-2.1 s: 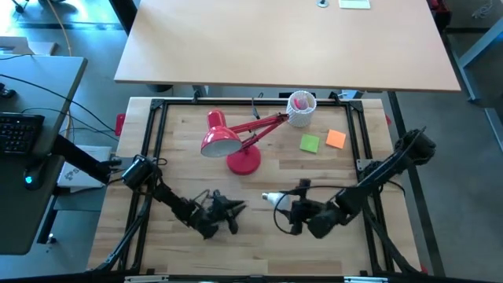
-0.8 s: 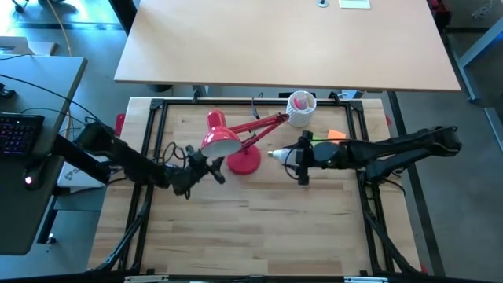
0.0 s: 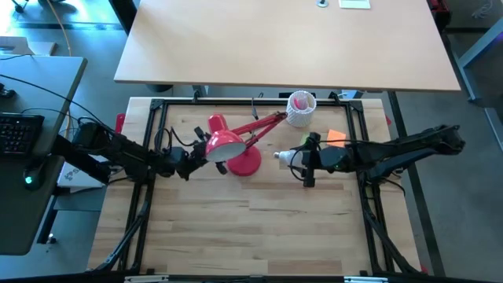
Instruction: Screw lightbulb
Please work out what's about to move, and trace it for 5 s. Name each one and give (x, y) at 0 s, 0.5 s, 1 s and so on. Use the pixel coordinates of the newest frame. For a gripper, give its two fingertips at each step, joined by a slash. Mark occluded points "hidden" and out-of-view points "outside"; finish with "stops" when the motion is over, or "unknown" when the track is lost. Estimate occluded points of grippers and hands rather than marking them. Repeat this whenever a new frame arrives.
white lightbulb: (288, 157) (287, 158) (283, 170) (284, 171) (282, 171) (281, 171) stops
robot's left gripper: (230, 133)/(236, 142) (227, 143)/(232, 150) (216, 154)/(221, 161) (204, 155)/(211, 162) (186, 135)/(192, 147) (207, 142)/(209, 157) (216, 133)/(214, 150) (226, 140)/(217, 156) (228, 137)/(219, 153) (236, 144)/(232, 154) (240, 159)/(239, 162)
robot's right gripper: (289, 165)/(291, 151) (287, 165)/(289, 151) (283, 179)/(282, 163) (283, 179)/(285, 163) (281, 190)/(281, 173) (279, 183)/(280, 166) stops

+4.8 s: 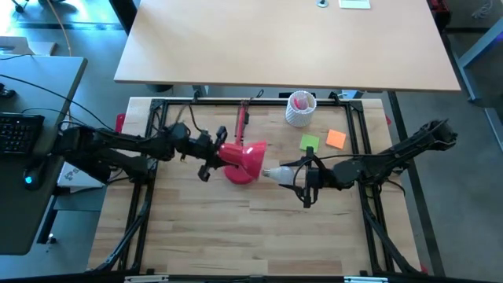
red desk lamp: (242, 150) (238, 149) (236, 149) (235, 149) (235, 149) (235, 149) (236, 149) (238, 149) (238, 155) (237, 158) (237, 160)
white lightbulb: (279, 175) (279, 175) (279, 176) (279, 177) (279, 177) (278, 177) (276, 180) (274, 179) (270, 179) (265, 179) (262, 178)
robot's left gripper: (241, 158)/(239, 161) (232, 152)/(229, 160) (225, 152)/(217, 164) (219, 141)/(210, 154) (227, 146)/(218, 158) (227, 147)/(217, 161) (230, 154)/(227, 158) (232, 158)/(230, 160) (230, 153)/(225, 159) (231, 162)/(225, 170) (230, 160)/(225, 168)
robot's right gripper: (279, 183)/(280, 167) (279, 183)/(280, 167) (279, 185)/(280, 169) (279, 185)/(280, 169) (280, 185)/(280, 169) (280, 185)/(280, 169) (277, 189)/(277, 173) (274, 187)/(275, 171) (269, 188)/(270, 172) (266, 185)/(268, 168) (263, 187)/(264, 171)

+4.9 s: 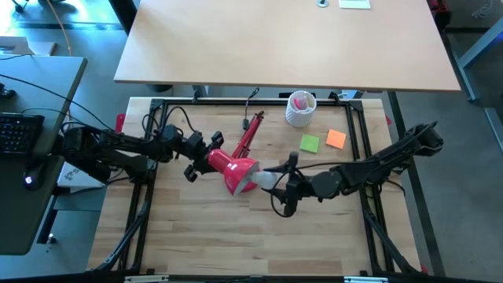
robot's left gripper: (230, 161)/(225, 169) (232, 162)/(225, 171) (228, 160)/(221, 169) (232, 154)/(225, 164) (235, 152)/(227, 165) (234, 153)/(226, 164) (228, 147)/(223, 157) (222, 141)/(215, 154) (225, 143)/(219, 156) (226, 141)/(220, 154) (221, 145)/(210, 161)

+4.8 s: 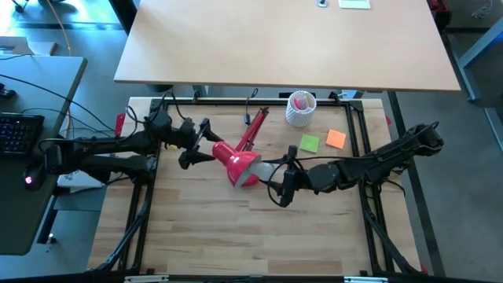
robot's left gripper: (224, 142)/(216, 157) (220, 145)/(209, 161) (217, 145)/(207, 163) (224, 144)/(214, 162) (233, 148)/(222, 164) (234, 150)/(224, 167) (233, 154)/(225, 168) (232, 157)/(224, 170) (233, 149)/(226, 161) (236, 149)/(229, 160) (240, 154)/(233, 165)

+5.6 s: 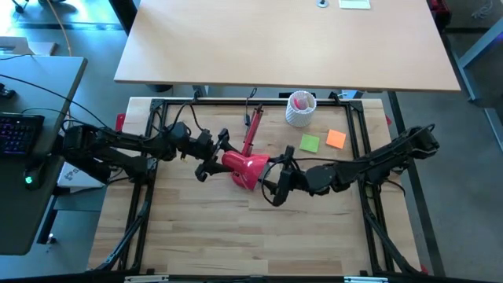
robot's right gripper: (253, 174)/(257, 158) (251, 177)/(255, 164) (251, 167)/(255, 166) (252, 164)/(255, 167) (253, 159)/(256, 164) (255, 159)/(259, 162) (262, 158)/(268, 157) (281, 161)/(289, 150) (282, 181)/(283, 168) (272, 186)/(271, 175) (264, 177)/(264, 166)

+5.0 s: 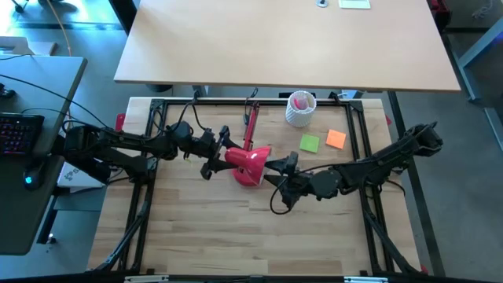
robot's right gripper: (264, 177)/(264, 166) (262, 172)/(263, 160) (260, 169)/(261, 156) (258, 168)/(260, 155) (252, 165)/(257, 153) (252, 152)/(257, 150) (250, 158)/(256, 150) (257, 162)/(261, 146) (272, 171)/(272, 153) (264, 166)/(262, 157) (258, 163)/(260, 149)

